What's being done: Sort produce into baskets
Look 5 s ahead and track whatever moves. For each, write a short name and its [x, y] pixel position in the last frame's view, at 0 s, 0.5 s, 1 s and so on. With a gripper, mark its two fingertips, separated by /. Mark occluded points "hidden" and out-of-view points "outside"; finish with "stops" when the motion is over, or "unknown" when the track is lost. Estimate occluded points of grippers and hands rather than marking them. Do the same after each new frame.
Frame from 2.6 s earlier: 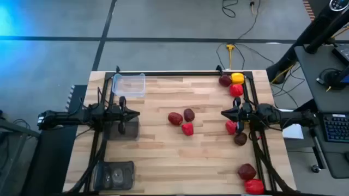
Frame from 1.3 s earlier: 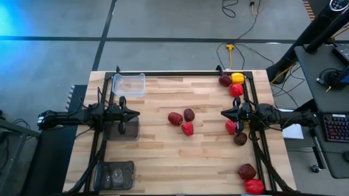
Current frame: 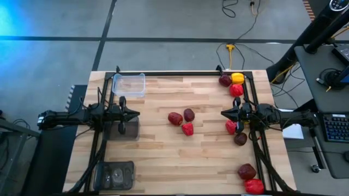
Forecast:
large red onion: [175, 119] [175, 119] [175, 119] [175, 119] [175, 119] [175, 119] [175, 119] [175, 119] [172, 119] [156, 118] [140, 118]
robot's left gripper: [140, 114]/[140, 114] [140, 114]/[140, 114] [135, 106]/[135, 106] [138, 100]/[138, 102] [160, 97]/[163, 108] [171, 105]/[170, 119] [173, 122]/[166, 134] [178, 115]/[173, 127] [179, 113]/[174, 124] [178, 118]/[176, 127] [147, 110]/[149, 120]

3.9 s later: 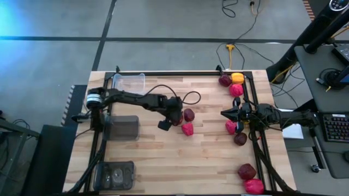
large red onion: [176, 119] [159, 118] [143, 118] [129, 123] [125, 131] stops
robot's left gripper: [179, 112]/[174, 123] [178, 118]/[175, 128] [158, 109]/[158, 120] [126, 122]/[130, 131] [127, 122]/[134, 132] [146, 112]/[154, 121] [178, 111]/[184, 121] [186, 107]/[197, 111] [186, 112]/[197, 116] [179, 118]/[188, 123] [181, 107]/[186, 113]
robot's right gripper: [220, 114]/[220, 113] [220, 114]/[220, 113] [220, 114]/[220, 113] [220, 114]/[220, 113] [220, 113]/[220, 112] [226, 95]/[226, 95] [223, 100]/[223, 99] [219, 113]/[219, 113] [217, 122]/[217, 122] stops

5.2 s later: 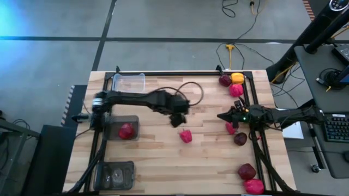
glossy purple onion: [225, 81] [225, 81] [225, 81] [225, 81] hidden [225, 81] [220, 84] hidden hidden [158, 125] [158, 125]
robot's left gripper: [169, 105]/[173, 112] [121, 121]/[126, 127] [110, 122]/[117, 128] [107, 117]/[114, 127] [135, 113]/[138, 123] [143, 112]/[146, 122] [144, 106]/[149, 115] [142, 112]/[145, 123] [144, 122]/[146, 133] [143, 118]/[147, 129] [150, 116]/[151, 128]
robot's right gripper: [217, 116]/[217, 116] [217, 109]/[217, 109] [211, 102]/[212, 101] [207, 103]/[214, 99] [212, 87]/[224, 83] [219, 83]/[228, 75] [220, 87]/[226, 80] [190, 105]/[192, 97] [163, 127]/[167, 116] [152, 131]/[157, 121] [152, 129]/[158, 118]

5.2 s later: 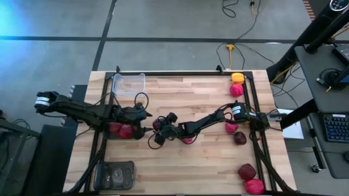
glossy purple onion: [159, 125] [159, 126] [158, 127] [144, 122] [132, 117] [132, 121] [132, 123] stops
robot's left gripper: [153, 117]/[154, 129] [159, 117]/[160, 129] [161, 122]/[161, 133] [154, 120]/[155, 129] [131, 111]/[136, 120] [129, 115]/[135, 123] [122, 113]/[129, 122] [133, 121]/[136, 131] [130, 129]/[134, 139] [121, 130]/[126, 140] [125, 127]/[129, 138]
robot's right gripper: [153, 130]/[159, 119] [153, 134]/[160, 123] [155, 137]/[161, 126] [161, 139]/[166, 126] [157, 132]/[162, 118] [159, 139]/[164, 125] [179, 141]/[186, 128] [202, 141]/[215, 133] [231, 137]/[246, 135] [233, 139]/[246, 139] [229, 143]/[239, 142]

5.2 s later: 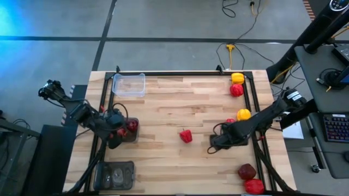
small red bell pepper: [186, 136] [184, 136] [168, 137] stops
dark brownish onion: hidden hidden [178, 117] [185, 128] [190, 130] [192, 133] [183, 133] [183, 129] [186, 126] hidden hidden
robot's left gripper: [130, 126]/[131, 138] [139, 128]/[138, 142] [138, 132]/[137, 146] [140, 131]/[140, 145] [143, 133]/[144, 146] [143, 132]/[144, 146] [153, 126]/[155, 140] [172, 121]/[179, 131] [180, 123]/[185, 135] [185, 118]/[186, 130] [185, 124]/[186, 134]
robot's right gripper: [219, 144]/[228, 144] [189, 133]/[198, 132] [173, 119]/[181, 119] [182, 130]/[191, 129] [184, 131]/[194, 129] [181, 128]/[193, 125] [188, 122]/[200, 117] [199, 131]/[210, 122] [215, 153]/[223, 140] [217, 152]/[227, 141] [213, 148]/[225, 139]

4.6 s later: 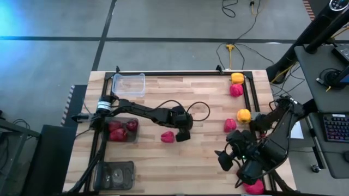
robot's left gripper: [185, 118]/[187, 130] [186, 125]/[187, 134] [160, 126]/[162, 135] [125, 134]/[129, 141] [122, 128]/[131, 138] [120, 123]/[129, 132] [120, 123]/[129, 131] [145, 114]/[153, 124] [144, 116]/[152, 126] [144, 117]/[152, 126] [140, 114]/[148, 124]
robot's right gripper: [215, 151]/[226, 140] [213, 147]/[224, 137] [209, 135]/[220, 123] [207, 127]/[218, 116] [214, 142]/[224, 130] [223, 153]/[233, 142] [230, 163]/[241, 153] [247, 183]/[248, 166] [253, 180]/[248, 164] [251, 173]/[248, 159] [229, 160]/[229, 148]

